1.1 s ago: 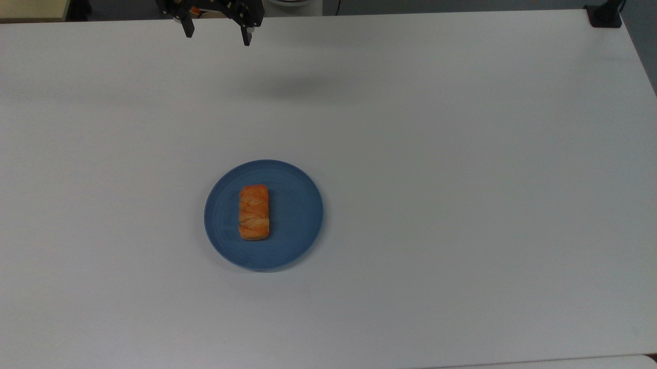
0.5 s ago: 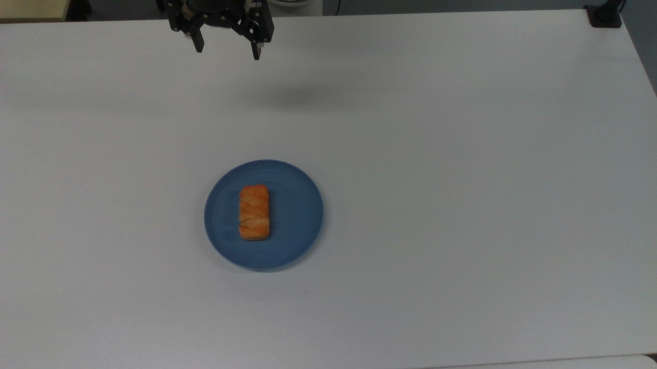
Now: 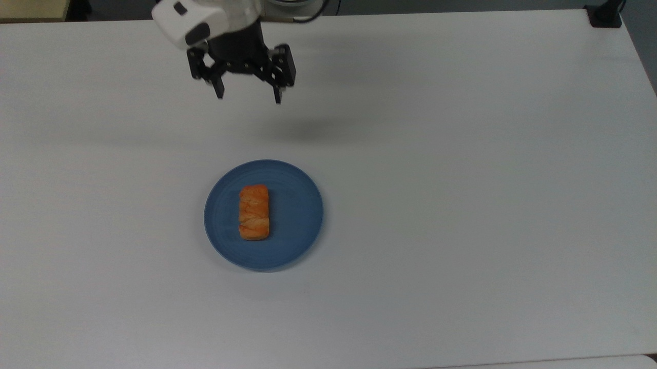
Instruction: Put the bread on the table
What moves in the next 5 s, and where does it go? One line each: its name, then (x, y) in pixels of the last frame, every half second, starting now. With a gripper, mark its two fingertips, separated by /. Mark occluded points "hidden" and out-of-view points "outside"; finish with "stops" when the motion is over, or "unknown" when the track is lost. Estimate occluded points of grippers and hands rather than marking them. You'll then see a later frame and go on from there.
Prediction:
golden brown bread: (255, 212) (255, 212) (255, 212) (255, 213) (257, 216) (234, 203) (154, 147) (51, 71) (43, 60) (55, 84) (57, 100)
gripper: (224, 97)/(277, 101) (237, 159)/(286, 163) (227, 200)/(274, 205) (229, 209)/(272, 214) (253, 217)/(266, 219) (248, 216)/(255, 217) (151, 148)/(158, 149) (35, 68)/(42, 70) (48, 62)/(54, 62) (59, 87)/(65, 88) (52, 102)/(59, 103)

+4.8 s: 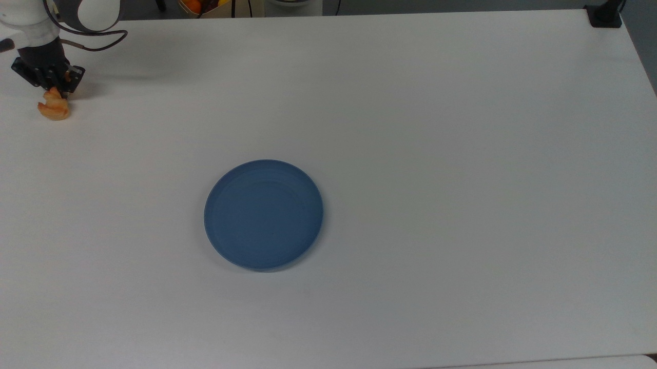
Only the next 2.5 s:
gripper: (58, 100)/(63, 101) (39, 101)/(67, 105) (30, 98)/(74, 104) (28, 97)/(72, 102) (23, 97)/(68, 104) (61, 78)/(107, 89)

